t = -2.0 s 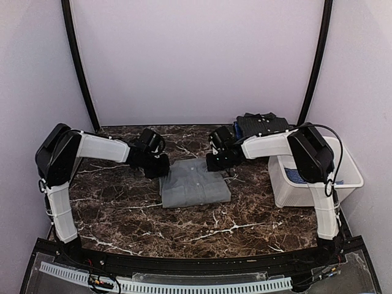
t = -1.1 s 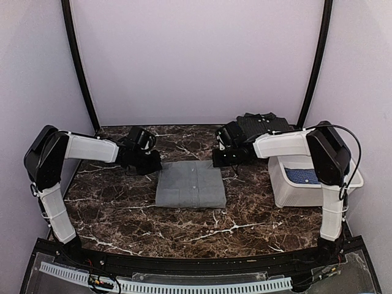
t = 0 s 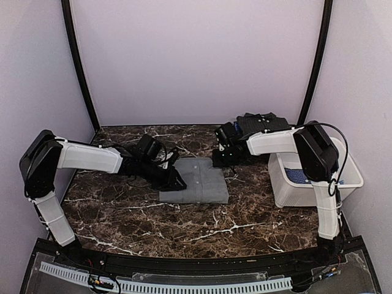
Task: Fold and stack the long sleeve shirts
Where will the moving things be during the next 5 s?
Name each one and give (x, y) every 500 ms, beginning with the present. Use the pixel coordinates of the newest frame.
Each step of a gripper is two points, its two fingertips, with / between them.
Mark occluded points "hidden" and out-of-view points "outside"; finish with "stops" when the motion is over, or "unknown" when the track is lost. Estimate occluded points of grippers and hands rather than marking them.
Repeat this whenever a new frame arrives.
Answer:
robot's left gripper: (182, 189)/(186, 187) (178, 198)/(181, 197) (183, 164)/(187, 163) (184, 166)/(188, 165) (185, 164)/(189, 163) (184, 153)/(188, 151) (171, 158)/(174, 157) (171, 159)/(174, 158) (159, 155)/(168, 152) (155, 180)/(164, 175) (157, 185)/(166, 181)
robot's right gripper: (218, 162)/(218, 162) (217, 160)/(221, 160) (212, 153)/(221, 152) (203, 189)/(209, 188) (209, 204)/(216, 202) (199, 164)/(205, 163) (207, 161)/(211, 161) (210, 159)/(215, 159) (210, 150)/(221, 149) (218, 178)/(222, 177) (223, 186)/(226, 186)

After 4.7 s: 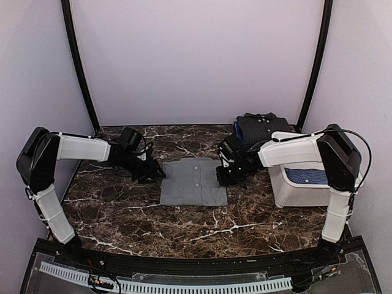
grey button-up shirt: (194, 182) (194, 182) (194, 182) (194, 182) (194, 182) (182, 184) (172, 177) (160, 162) (153, 156) (154, 156) (158, 158)
robot's left gripper: (156, 181)/(165, 177) (158, 186)/(167, 183) (159, 186)/(168, 183) (162, 187)/(169, 183) (167, 187)/(168, 187) (155, 182)/(155, 181) (148, 174)/(149, 173) (154, 143)/(155, 143) (163, 139)/(163, 139) (163, 139)/(163, 139) (173, 146)/(173, 146)
robot's right gripper: (220, 181)/(222, 181) (224, 183)/(227, 182) (223, 197)/(224, 196) (225, 203)/(226, 202) (218, 193)/(222, 192) (206, 174)/(208, 174) (200, 186)/(200, 186) (173, 180)/(173, 180) (150, 174)/(151, 174) (158, 171)/(161, 172) (182, 146)/(188, 147)

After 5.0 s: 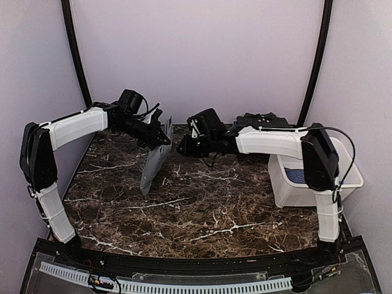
grey button-up shirt: (157, 157) (181, 177) (189, 184) (189, 184) (190, 185) (185, 200) (183, 204) (182, 207) stops
robot's left gripper: (170, 144)/(170, 144) (210, 178)/(222, 175) (161, 161)/(172, 157) (157, 179)/(168, 176) (166, 188)/(168, 188) (149, 211)/(154, 210) (151, 189)/(158, 188) (173, 194)/(177, 194) (172, 179)/(182, 178) (160, 158)/(174, 154) (157, 158)/(170, 154)
robot's right gripper: (178, 150)/(184, 151) (219, 146)/(230, 147) (216, 174)/(227, 174) (217, 184)/(226, 184) (217, 183)/(220, 183) (211, 202)/(215, 201) (206, 182)/(211, 181) (206, 187)/(210, 187) (215, 159)/(223, 158) (231, 153)/(238, 151) (236, 148)/(242, 147)

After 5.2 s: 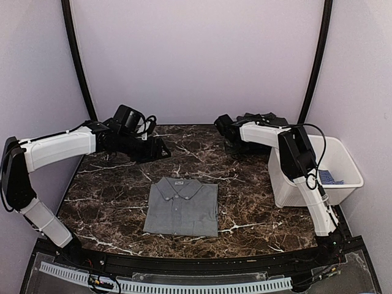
stack of folded dark shirts: (262, 133) (262, 133) (258, 134) (223, 145) (192, 154) (188, 154) stops
robot's left gripper: (156, 159)/(170, 155) (153, 162)/(167, 158) (152, 165)/(166, 161) (151, 169)/(164, 165) (145, 169)/(159, 165) (142, 174)/(156, 170) (140, 191)/(152, 187) (143, 205)/(154, 201) (149, 209)/(159, 207) (150, 210)/(159, 207) (156, 211)/(157, 211)
robot's right gripper: (238, 149)/(242, 148) (239, 150)/(239, 150) (230, 152)/(230, 152) (182, 160)/(182, 160) (157, 167)/(157, 167) (148, 162)/(157, 164) (171, 160)/(182, 161) (203, 194)/(214, 194) (208, 199)/(218, 199) (209, 202)/(219, 203) (209, 204)/(211, 204)

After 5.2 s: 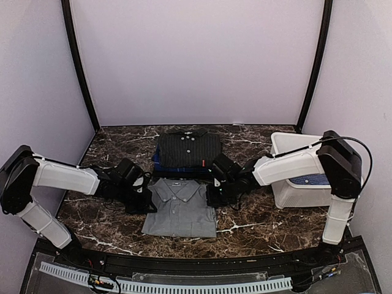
grey button-up shirt: (180, 209) (176, 195) (182, 161) (188, 145) (188, 144) (188, 146) (188, 146) (188, 146) (187, 146) stops
robot's left gripper: (156, 211)/(156, 211) (150, 198)/(151, 198) (157, 160)/(158, 160) (167, 143)/(167, 142) (162, 148)/(167, 146) (155, 147)/(164, 144) (149, 144)/(158, 141) (159, 132)/(176, 129) (216, 135)/(237, 135) (236, 150)/(255, 150) (224, 159)/(244, 157)
robot's right gripper: (209, 204)/(209, 204) (200, 187)/(200, 187) (201, 146)/(201, 146) (212, 132)/(212, 132) (213, 136)/(215, 136) (218, 139)/(223, 140) (222, 152)/(227, 152) (227, 128)/(240, 130) (247, 106)/(270, 111) (258, 104)/(281, 111) (257, 107)/(280, 115)

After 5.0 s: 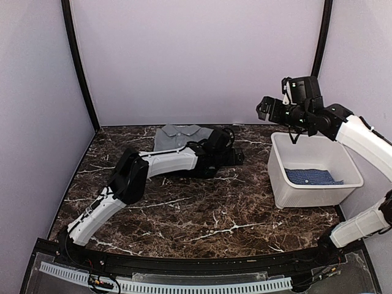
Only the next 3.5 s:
grey button-up shirt: (184, 145) (154, 138) (128, 132) (119, 128) (116, 127) stops
stack of folded dark shirts: (185, 154) (155, 148) (130, 141) (121, 136) (118, 136) stops
robot's left gripper: (223, 159)/(242, 157) (183, 155)/(202, 151) (160, 140)/(178, 134) (148, 134)/(164, 126) (149, 125)/(164, 119) (169, 113)/(186, 108) (157, 119)/(176, 115) (150, 125)/(169, 121)
robot's right gripper: (257, 108)/(280, 115) (254, 116)/(277, 123) (250, 121)/(272, 127) (244, 128)/(267, 133) (242, 132)/(265, 136) (243, 128)/(265, 131) (242, 126)/(264, 130) (240, 128)/(262, 132)

